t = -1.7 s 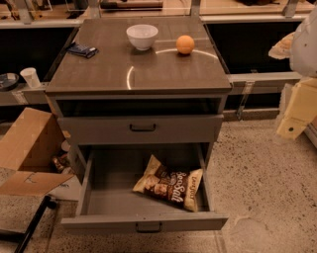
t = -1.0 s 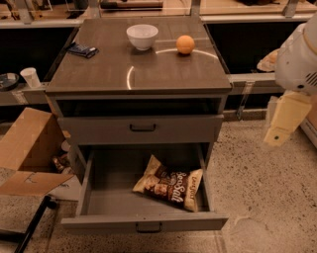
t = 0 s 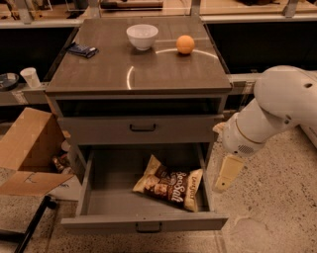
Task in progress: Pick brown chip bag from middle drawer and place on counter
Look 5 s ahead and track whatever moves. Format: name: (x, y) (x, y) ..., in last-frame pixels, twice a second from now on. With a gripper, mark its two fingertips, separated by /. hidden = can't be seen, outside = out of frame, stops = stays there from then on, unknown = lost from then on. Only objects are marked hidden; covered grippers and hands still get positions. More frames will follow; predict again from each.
brown chip bag: (169, 184) (169, 184) (169, 184) (169, 184) (169, 184) (169, 184) (169, 184) (170, 184) (170, 184) (172, 184) (174, 177)
robot gripper: (213, 129)/(218, 191) (210, 129)/(214, 190) (201, 136)/(205, 192) (194, 142)/(198, 194) (189, 149)/(193, 199) (184, 158)/(187, 204) (183, 165)/(186, 208) (185, 172)/(186, 208) (186, 180)/(187, 202) (187, 184)/(187, 193) (188, 175)/(189, 181)

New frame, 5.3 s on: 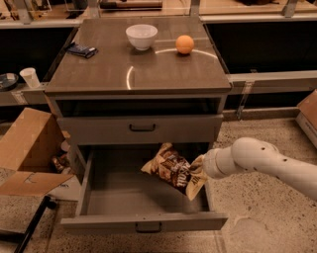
brown chip bag: (175, 170) (177, 169) (178, 168) (181, 153) (184, 139) (185, 129) (185, 128) (173, 102) (164, 72) (159, 51) (157, 52)
robot gripper: (190, 168)/(191, 174) (190, 164)/(191, 169) (191, 159)/(192, 165) (197, 142)/(198, 149) (203, 124)/(203, 134) (207, 112)/(207, 123) (208, 111)/(208, 123) (198, 83)/(197, 95) (191, 50)/(189, 63) (185, 27)/(184, 41) (180, 28)/(178, 41)

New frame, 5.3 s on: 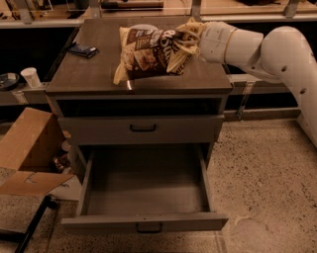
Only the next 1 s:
brown chip bag: (156, 52) (158, 58) (157, 63)
robot gripper: (176, 30)/(174, 42) (178, 33)/(175, 50) (180, 31)/(174, 63)

